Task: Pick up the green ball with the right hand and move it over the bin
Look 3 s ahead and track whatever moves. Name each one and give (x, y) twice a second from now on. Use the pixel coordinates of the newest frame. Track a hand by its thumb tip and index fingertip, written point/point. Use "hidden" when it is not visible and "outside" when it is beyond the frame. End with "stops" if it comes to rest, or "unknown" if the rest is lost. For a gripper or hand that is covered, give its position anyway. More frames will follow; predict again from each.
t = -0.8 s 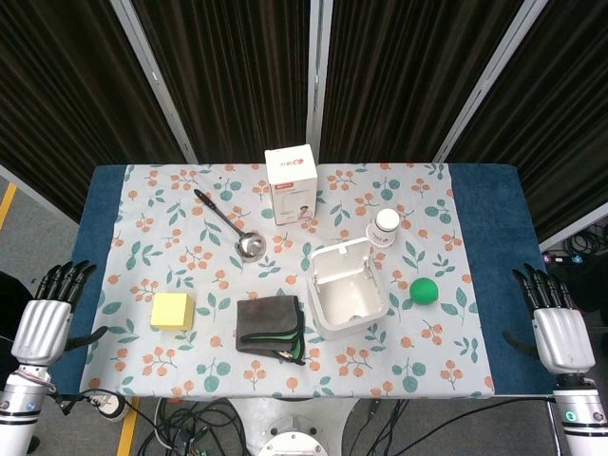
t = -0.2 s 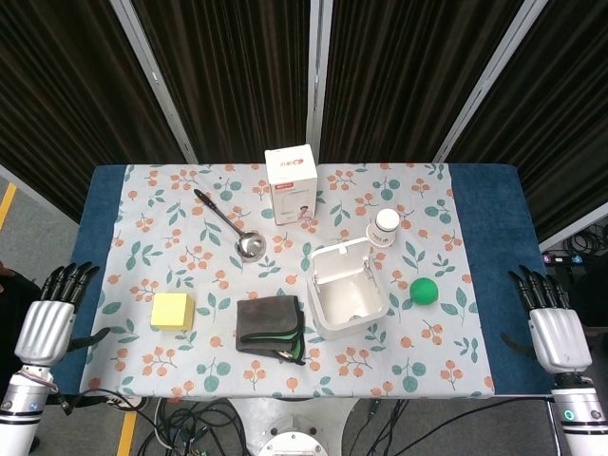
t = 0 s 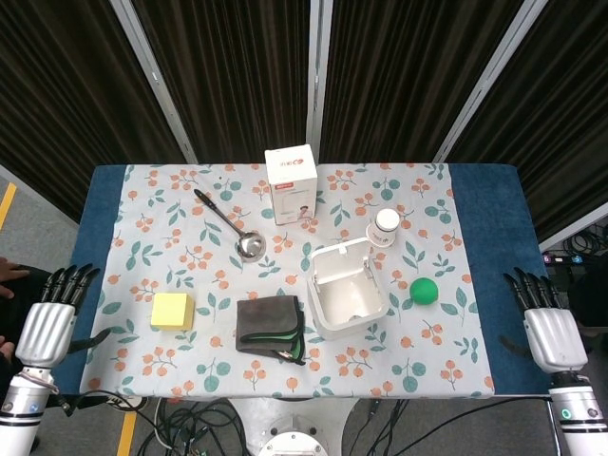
green ball: (424, 291) (424, 291) (424, 291) (430, 287) (436, 280) (385, 282) (357, 292)
right robot hand: (500, 336)/(503, 275) (468, 327)/(460, 268) (431, 319)/(416, 265) (431, 308)/(420, 267) (430, 295)/(422, 264) (383, 298)/(369, 268) (367, 312)/(339, 271)
bystander's hand: (13, 295)/(29, 273) (29, 277)/(40, 261) (47, 249)/(61, 240) outside outside outside outside

